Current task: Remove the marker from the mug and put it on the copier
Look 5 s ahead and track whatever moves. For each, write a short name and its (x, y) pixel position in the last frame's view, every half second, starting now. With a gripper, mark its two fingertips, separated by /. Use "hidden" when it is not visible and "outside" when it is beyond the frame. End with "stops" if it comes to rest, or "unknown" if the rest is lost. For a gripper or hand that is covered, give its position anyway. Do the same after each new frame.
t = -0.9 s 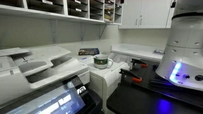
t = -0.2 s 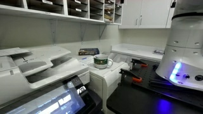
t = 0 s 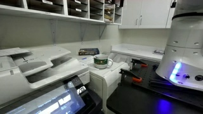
gray marker with red cap: (99, 61) (99, 61) (99, 61) (99, 61) (99, 61) (99, 61) (99, 61) (99, 61) (98, 57) (97, 50) (98, 43)
gripper: (120, 7)/(113, 4) (120, 29)/(110, 29) (118, 42)/(106, 43) (112, 49)/(101, 50) (107, 54)/(97, 55) (106, 55)/(98, 56) (107, 58)/(99, 59) (105, 60)/(99, 61) (103, 61)/(100, 61) (98, 51)/(96, 51) (100, 43)/(97, 43)

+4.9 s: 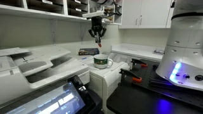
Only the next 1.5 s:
gray marker with red cap: (98, 41) (97, 48) (93, 54) (89, 60)
gripper: (99, 43)/(97, 43) (99, 48)/(96, 48) (91, 52)/(88, 52) (91, 52)/(85, 52)

